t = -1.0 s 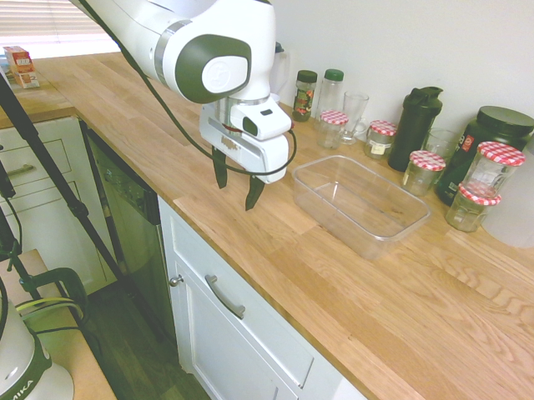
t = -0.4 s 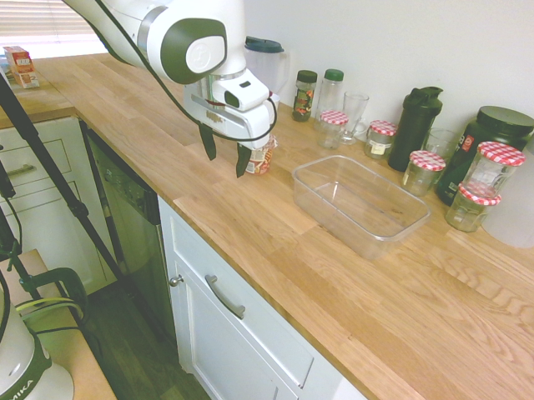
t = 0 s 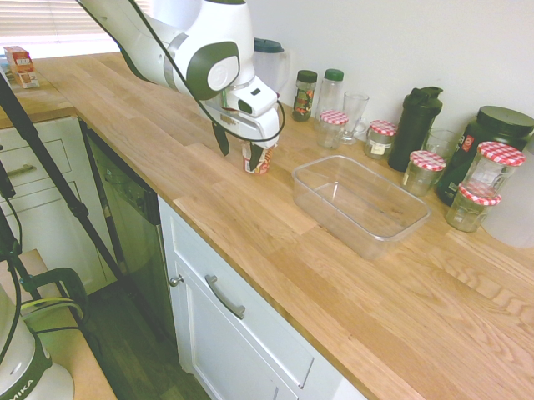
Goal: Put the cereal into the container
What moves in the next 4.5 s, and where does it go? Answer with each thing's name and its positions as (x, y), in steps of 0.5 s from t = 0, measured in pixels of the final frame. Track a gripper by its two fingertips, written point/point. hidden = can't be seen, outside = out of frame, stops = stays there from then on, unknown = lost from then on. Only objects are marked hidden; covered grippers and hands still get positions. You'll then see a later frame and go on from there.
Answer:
small cereal cup: (258, 156) (258, 156) (259, 156) (253, 152) (255, 152) (296, 122) (352, 155) (351, 171) (350, 187) (350, 200)
gripper: (252, 167)/(226, 152) (263, 164)/(238, 151) (269, 164)/(244, 152) (265, 159)/(239, 148) (265, 158)/(245, 149) (308, 127)/(285, 118) (367, 163)/(340, 150) (362, 200)/(338, 185) (359, 203)/(337, 188) (361, 209)/(334, 191)

